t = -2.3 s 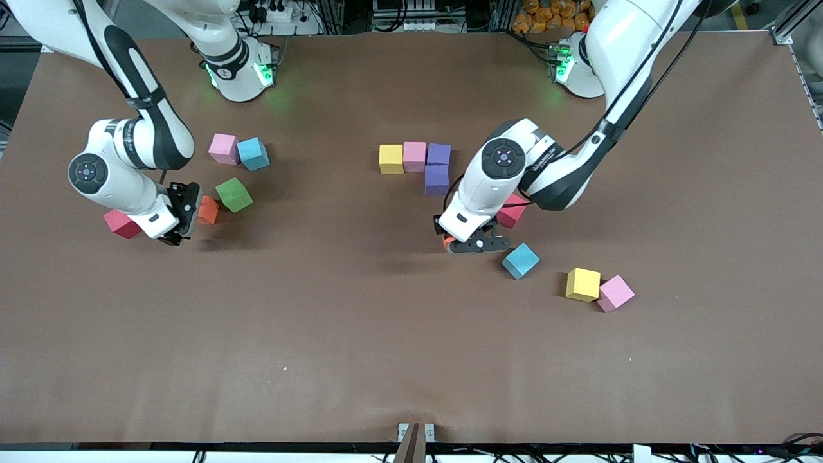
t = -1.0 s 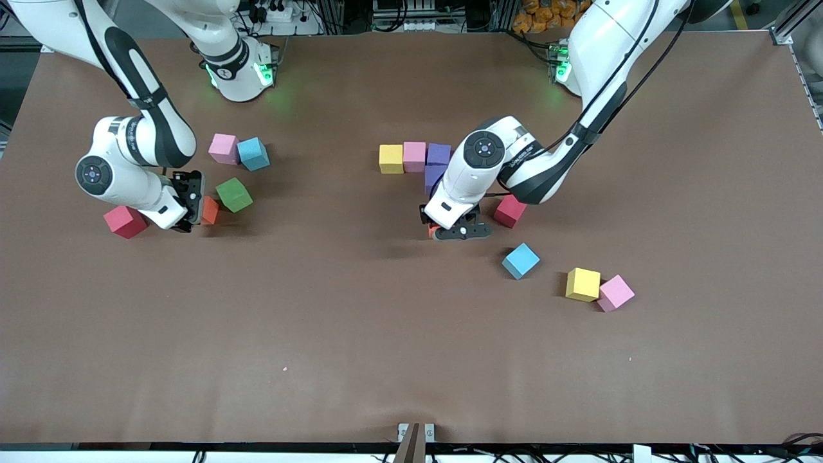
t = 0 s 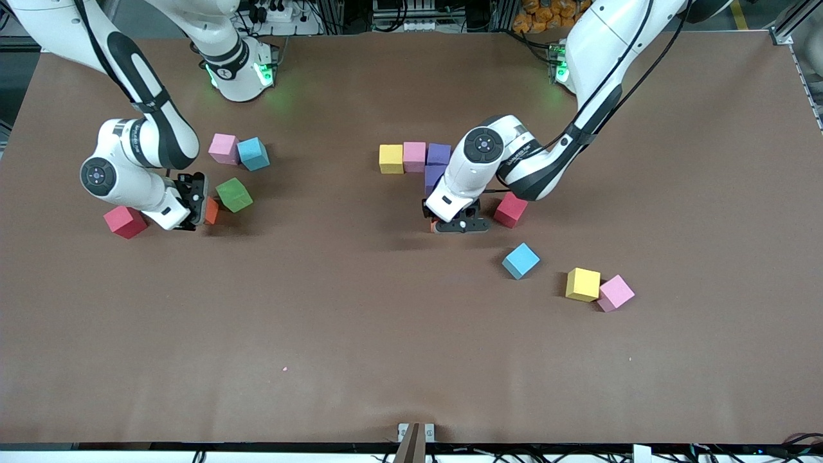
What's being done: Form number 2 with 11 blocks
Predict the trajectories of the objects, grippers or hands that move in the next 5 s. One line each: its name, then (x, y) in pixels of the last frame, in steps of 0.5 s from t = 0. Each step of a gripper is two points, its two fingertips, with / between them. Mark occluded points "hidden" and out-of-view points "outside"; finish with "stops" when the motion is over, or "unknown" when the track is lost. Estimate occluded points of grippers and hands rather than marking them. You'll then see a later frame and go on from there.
orange block: (441, 220) (440, 217) hidden hidden hidden hidden hidden hidden (437, 201) stops
orange block: (206, 210) (206, 210) (218, 219) (230, 228) (243, 235) (259, 232) (270, 230) (278, 228) (286, 226) (317, 221) (358, 215)
robot's left gripper: (433, 220)/(452, 219) (432, 218)/(451, 217) (430, 212)/(449, 211) (428, 208)/(446, 208) (427, 207)/(446, 207) (427, 206)/(445, 206) (427, 204)/(445, 204) (425, 203)/(448, 202) (424, 202)/(456, 201) (431, 204)/(466, 198) (471, 231)/(505, 217)
robot's right gripper: (200, 221)/(202, 195) (197, 220)/(200, 195) (198, 218)/(201, 199) (211, 236)/(212, 217) (239, 243)/(239, 224) (253, 241)/(255, 221) (260, 237)/(262, 218) (261, 237)/(263, 218) (275, 232)/(278, 213) (304, 224)/(309, 205) (349, 221)/(354, 202)

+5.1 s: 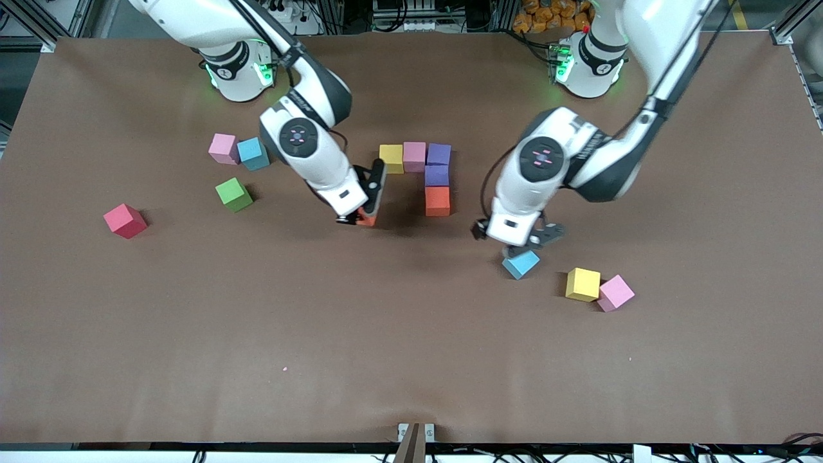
orange block: (365, 213) (388, 208) (401, 205) (404, 205) (406, 206) (410, 205) stops
robot's left gripper: (482, 235)/(515, 220) (541, 260)/(570, 237) (552, 264)/(579, 240) (523, 264)/(549, 242) (513, 266)/(539, 246) (509, 268)/(535, 247) (510, 268)/(536, 248) (509, 269)/(535, 249) (508, 270)/(534, 251) (511, 269)/(529, 256) (515, 278)/(528, 265)
robot's right gripper: (357, 219)/(362, 200) (385, 213)/(388, 195) (401, 212)/(405, 194) (401, 214)/(405, 196) (401, 213)/(405, 196) (411, 210)/(414, 192) stops

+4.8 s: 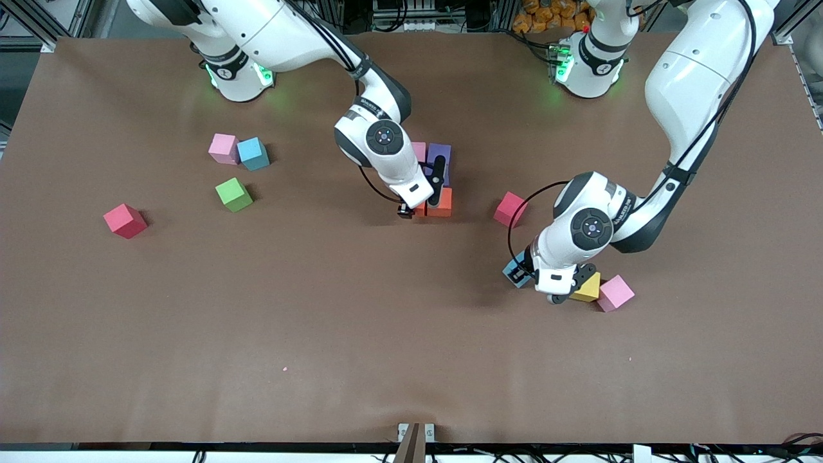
light blue block: (519, 270) (515, 274) (503, 270) (480, 258) (452, 242) (423, 226) (403, 206) (390, 190) (380, 176) (381, 178) (383, 183)
robot's left gripper: (515, 274)/(529, 262) (512, 280)/(525, 266) (500, 278)/(510, 262) (484, 268)/(492, 250) (448, 249)/(452, 229) (421, 231)/(423, 211) (401, 210)/(403, 191) (386, 194)/(388, 175) (378, 181)/(380, 163) (380, 182)/(382, 164) (381, 189)/(383, 171)
robot's right gripper: (411, 212)/(415, 191) (410, 216)/(415, 188) (406, 215)/(412, 183) (353, 215)/(362, 182) (260, 240)/(274, 206) (206, 233)/(225, 205) (201, 217)/(227, 194) (209, 210)/(238, 190) (212, 208)/(239, 188) (221, 206)/(247, 186) (221, 206)/(246, 186)

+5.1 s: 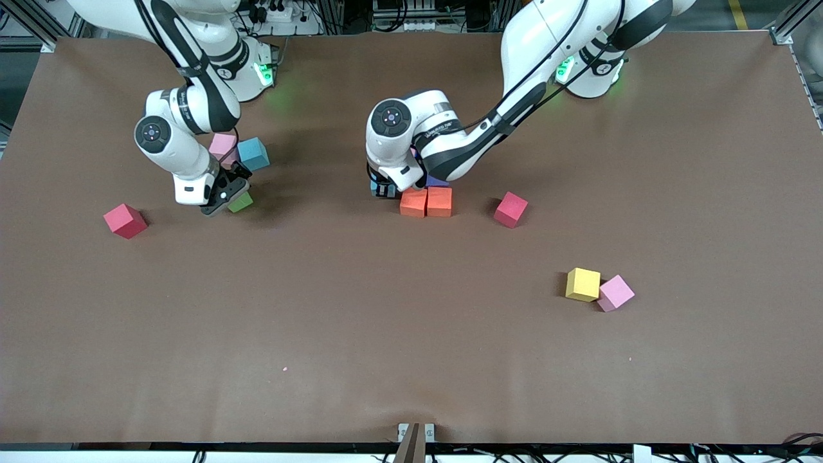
light blue block: (383, 184) (386, 191) (387, 194) (387, 197) (388, 200) (388, 204) stops
robot's left gripper: (382, 190)/(383, 172) (385, 197)/(386, 179) (386, 201)/(387, 183) (387, 204)/(388, 186) (387, 206)/(388, 188) (388, 211)/(389, 193) (388, 212)/(388, 194) (390, 217)/(390, 199) (389, 218)/(390, 200) (381, 219)/(384, 188) (381, 223)/(384, 191)
robot's right gripper: (220, 206)/(246, 186) (222, 204)/(247, 184) (228, 202)/(245, 188) (231, 205)/(246, 192) (227, 216)/(243, 202) stops

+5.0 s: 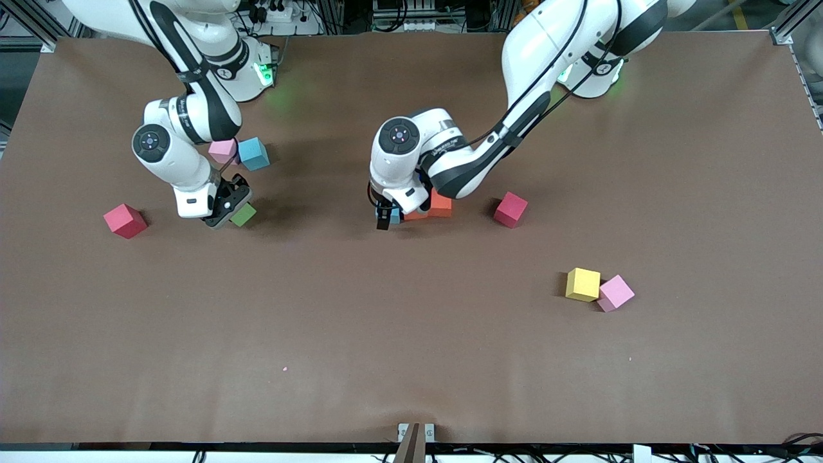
green block: (238, 210) (276, 211) (314, 213) (352, 215) (374, 226) (384, 231) stops
robot's left gripper: (381, 223)/(384, 191) (404, 240)/(405, 206) (455, 270)/(460, 233) (510, 289)/(522, 252) (560, 293)/(578, 258) (605, 300)/(625, 267) (597, 296)/(618, 264) (588, 298)/(605, 265) (583, 304)/(596, 270) stops
robot's right gripper: (229, 218)/(244, 203) (253, 225)/(270, 210) (309, 220)/(329, 211) (340, 217)/(362, 214) (361, 228)/(382, 228) (375, 228)/(396, 229) stops

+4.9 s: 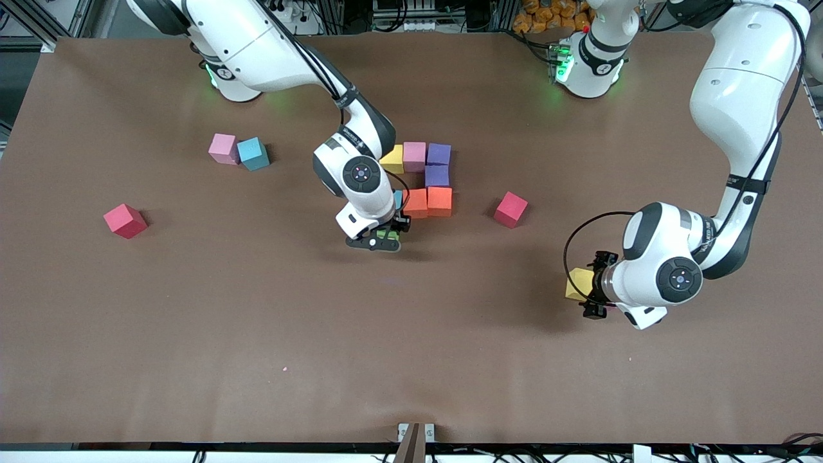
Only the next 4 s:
yellow block: (583, 284) (583, 284) (583, 284) (583, 283) (582, 283) (557, 283) (519, 284) (511, 284) (511, 284)
robot's left gripper: (584, 304)/(590, 269) (582, 298)/(589, 263) (579, 297)/(587, 264) (578, 294)/(584, 270) (579, 293)/(584, 272) (553, 293)/(562, 273) (510, 287)/(523, 269) (502, 287)/(519, 272) (501, 287)/(519, 273)

